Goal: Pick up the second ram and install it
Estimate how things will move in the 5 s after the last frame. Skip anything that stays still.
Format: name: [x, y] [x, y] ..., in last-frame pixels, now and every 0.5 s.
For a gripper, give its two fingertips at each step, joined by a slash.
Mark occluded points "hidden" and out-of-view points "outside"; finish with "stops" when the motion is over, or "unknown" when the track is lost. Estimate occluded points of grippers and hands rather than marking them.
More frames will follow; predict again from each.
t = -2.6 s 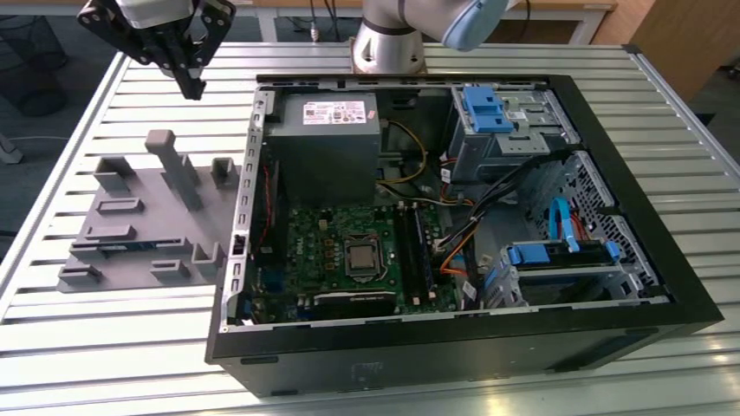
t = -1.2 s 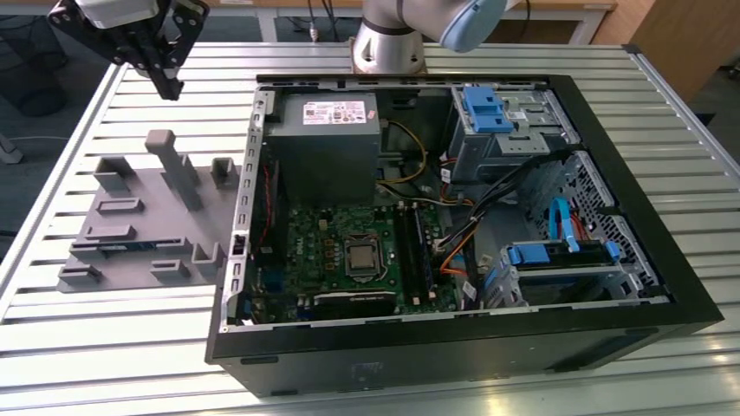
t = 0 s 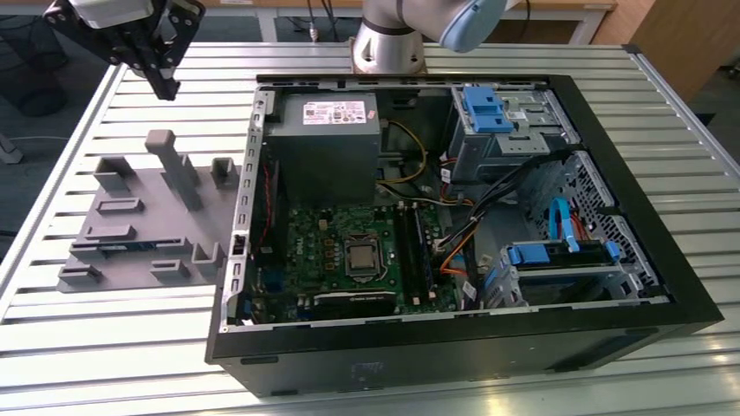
gripper: [173, 99]/[172, 99] [171, 99]/[170, 99] [165, 99]/[164, 99] [165, 99]/[164, 99] [164, 99]/[164, 99] [163, 99]/[162, 99] [162, 99]/[162, 99] [159, 99]/[158, 99] [152, 99]/[151, 99] [146, 99]/[146, 99] [143, 100]/[143, 100]

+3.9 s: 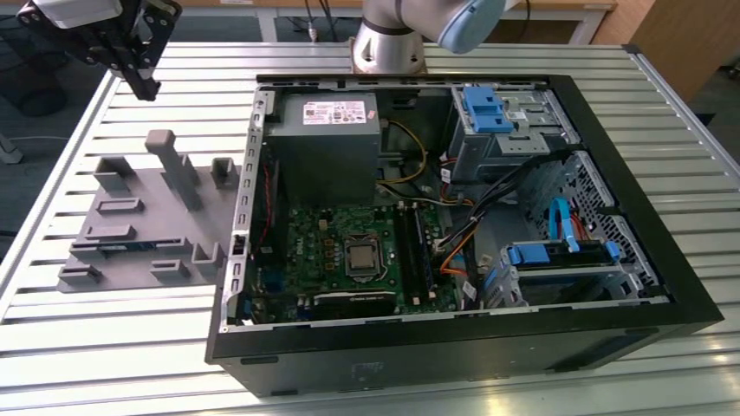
gripper: [153, 99]/[153, 99] [147, 99]/[147, 99] [143, 99]/[143, 99] [141, 103]/[141, 103] [138, 106]/[137, 106] [131, 108]/[130, 108] [121, 109]/[120, 109] [112, 111]/[112, 111] [110, 113]/[110, 113] [106, 114]/[105, 114] [96, 115]/[95, 115]

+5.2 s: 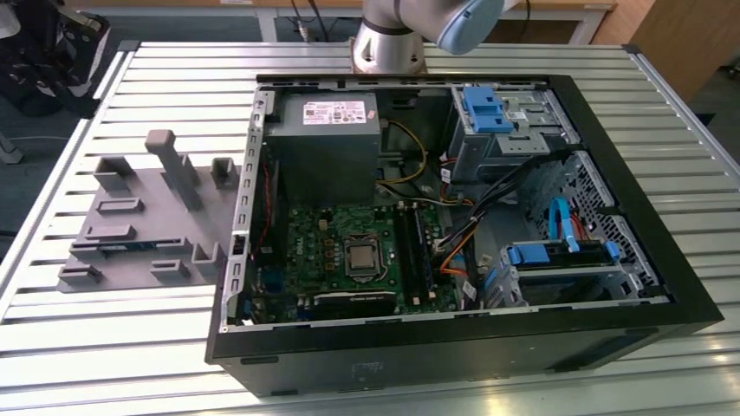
gripper: [92, 116]/[92, 116] [84, 121]/[83, 121] [73, 122]/[73, 122] [65, 124]/[64, 124] [59, 125]/[58, 125] stops

